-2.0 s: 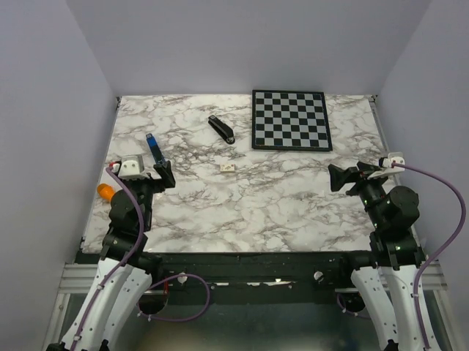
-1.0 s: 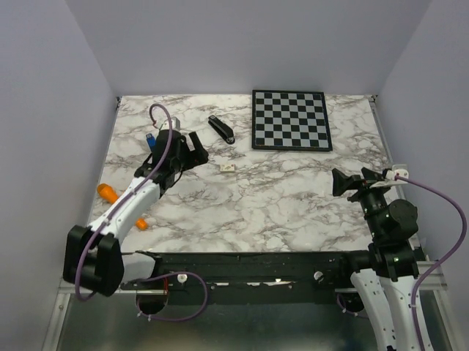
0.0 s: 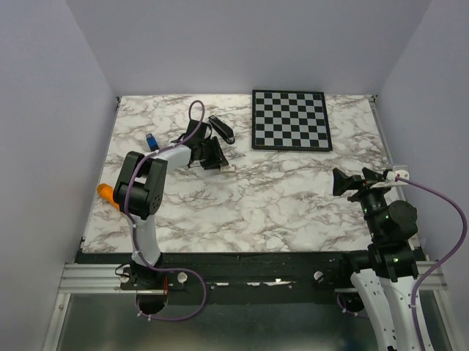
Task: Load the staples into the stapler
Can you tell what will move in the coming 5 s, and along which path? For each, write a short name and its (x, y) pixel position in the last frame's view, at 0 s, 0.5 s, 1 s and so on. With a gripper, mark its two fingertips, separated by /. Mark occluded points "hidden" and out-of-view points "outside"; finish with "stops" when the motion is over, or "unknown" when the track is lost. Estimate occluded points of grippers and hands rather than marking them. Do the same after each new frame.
white staple box sleeve: (228, 168) (240, 178) (253, 198) (259, 211) (260, 213) stops
robot's left gripper: (220, 166)/(228, 163) (231, 171)/(234, 171) (247, 192)/(250, 192) (252, 207)/(257, 206) (249, 205)/(255, 204) (245, 207)/(252, 207) (245, 207)/(252, 207) (246, 207)/(252, 207) (250, 208)/(256, 208) stops
robot's right gripper: (336, 168)/(363, 167) (336, 168)/(362, 167) (333, 168)/(359, 167) (309, 175)/(330, 172) (280, 199)/(296, 205) (269, 211)/(277, 214) (269, 213)/(272, 215) (269, 214)/(271, 214) (266, 208)/(268, 209) (271, 210)/(273, 210) (272, 210)/(274, 211)

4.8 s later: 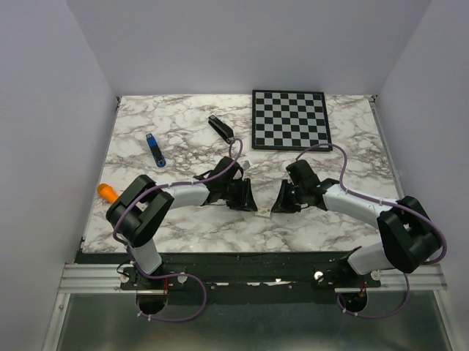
white staple box sleeve: (263, 213) (263, 213) (262, 214) (262, 214) (263, 213) (262, 210) (258, 211) (255, 211) stops
robot's left gripper: (251, 209)/(257, 209) (255, 209)/(261, 208) (256, 210)/(261, 210) (258, 210)/(259, 210) (258, 209)/(259, 209) (258, 206)/(258, 206) (254, 207)/(254, 207) (249, 209)/(249, 209) (236, 203)/(248, 202) (199, 182)/(219, 175) (159, 163)/(179, 151)
robot's right gripper: (272, 210)/(274, 210) (272, 211)/(274, 212) (271, 212)/(272, 212) (271, 213)/(271, 213) (275, 211)/(275, 211) (278, 210)/(278, 210) (282, 211)/(282, 211) (283, 211)/(283, 211) (277, 206)/(291, 206) (280, 183)/(304, 184) (284, 168)/(309, 166)

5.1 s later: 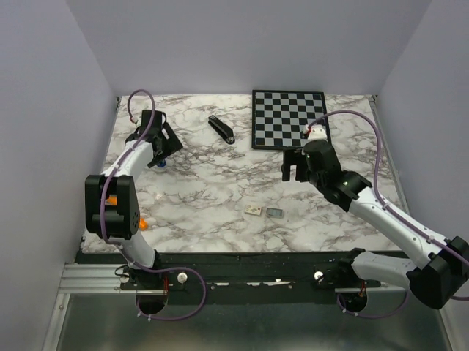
blue stapler: (155, 150) (155, 150) (157, 153) (184, 177) (201, 192) (208, 192) (223, 179) (223, 179) (223, 178) (219, 181) (220, 182)
robot's left gripper: (158, 161)/(177, 149) (147, 154)/(162, 147) (155, 157)/(161, 154) (189, 186)/(195, 184) (200, 196)/(212, 193) (211, 200)/(228, 196) (245, 173)/(262, 172) (229, 155)/(242, 170) (233, 166)/(239, 182) (232, 172)/(235, 179) (229, 173)/(232, 178)
robot's right gripper: (283, 167)/(308, 164) (277, 171)/(301, 166) (278, 170)/(302, 166) (277, 171)/(300, 166) (276, 171)/(299, 166) (276, 171)/(299, 166) (278, 172)/(301, 167) (284, 172)/(307, 162) (285, 171)/(308, 161) (284, 172)/(307, 162) (273, 169)/(295, 161)

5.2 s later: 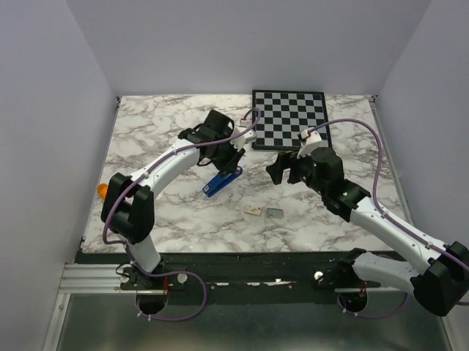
blue stapler: (222, 182) (247, 173) (256, 175) (261, 173) (268, 164) (265, 157) (266, 149) (272, 145) (272, 151) (270, 155) (269, 157)
robot's left gripper: (232, 167)/(235, 171) (247, 156)/(251, 159) (258, 159)/(262, 163) (259, 158)/(263, 162) (240, 151)/(245, 155) (226, 163)/(231, 165) (222, 177)/(232, 180) (210, 167)/(229, 174) (243, 141)/(262, 154) (265, 141)/(275, 150) (272, 148)/(277, 154)
robot's right gripper: (268, 167)/(289, 161) (257, 172)/(273, 168) (261, 169)/(267, 168) (265, 166)/(265, 166) (285, 152)/(285, 152) (294, 139)/(294, 139) (297, 126)/(297, 126) (298, 125)/(298, 125) (296, 130)/(296, 130) (295, 134)/(295, 134) (294, 137)/(294, 137)

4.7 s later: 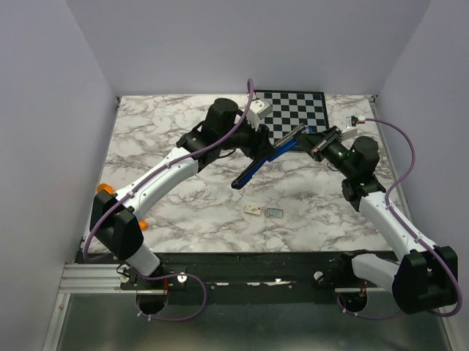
blue stapler: (270, 156) (268, 158) (252, 164) (232, 177) (241, 191) stops
black stapler: hidden hidden hidden hidden (221, 129) (221, 129) hidden (221, 129) (214, 139) (203, 156) (194, 169)
robot's left gripper: (268, 143)/(276, 151) (274, 151)/(276, 153) (246, 151)/(248, 153) (236, 173)/(238, 176) (251, 188)/(251, 191) (246, 172)/(250, 189) (215, 118)/(234, 129) (213, 123)/(235, 122) (215, 131)/(228, 130) (207, 143)/(214, 143) (190, 176)/(197, 175)
robot's right gripper: (294, 135)/(294, 135) (294, 138)/(294, 138) (292, 140)/(296, 147) (292, 153)/(303, 157) (293, 158)/(306, 160) (293, 161)/(307, 162) (293, 164)/(308, 162) (294, 166)/(310, 164) (294, 167)/(310, 165) (295, 167)/(310, 165) (291, 171)/(307, 168)

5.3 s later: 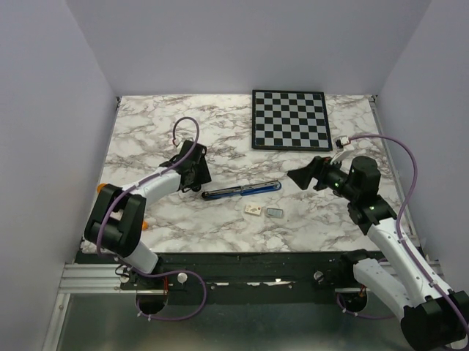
black stapler: (192, 175) (205, 165) (213, 159) (214, 157) (216, 154) (218, 151) (239, 159) (262, 170) (266, 173) stops
robot's left gripper: (191, 183)/(207, 179) (224, 161)/(242, 157) (219, 137)/(236, 149) (220, 145)/(228, 159) (222, 153)/(224, 158) (223, 144)/(227, 149) (243, 147)/(248, 151) (262, 157)/(267, 162) (266, 160)/(271, 165) (271, 162)/(276, 168) (254, 160)/(260, 166)
robot's right gripper: (289, 172)/(305, 169) (289, 172)/(305, 169) (288, 174)/(303, 170) (288, 175)/(303, 170) (288, 176)/(304, 171) (287, 172)/(303, 168) (279, 165)/(294, 163) (272, 164)/(281, 164) (273, 164)/(278, 163) (273, 162)/(276, 162) (283, 157)/(283, 157)

